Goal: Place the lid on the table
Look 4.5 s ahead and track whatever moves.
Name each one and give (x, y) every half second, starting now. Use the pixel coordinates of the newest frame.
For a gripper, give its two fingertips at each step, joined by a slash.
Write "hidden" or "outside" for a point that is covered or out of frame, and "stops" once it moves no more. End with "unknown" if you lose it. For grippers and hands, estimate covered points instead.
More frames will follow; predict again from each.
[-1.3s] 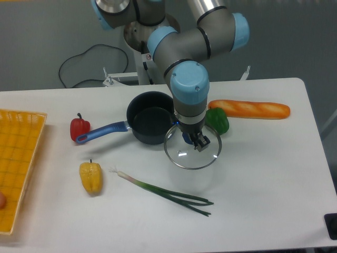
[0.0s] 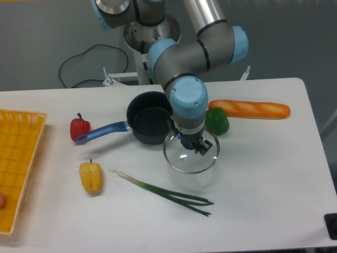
glass lid with blue knob: (191, 150) (195, 157) (198, 164) (201, 169) (200, 168) stops
robot gripper: (184, 140)/(198, 149) (187, 148)/(202, 155) (190, 155)/(206, 160) (192, 161)/(209, 165) (191, 161)/(208, 165) stops

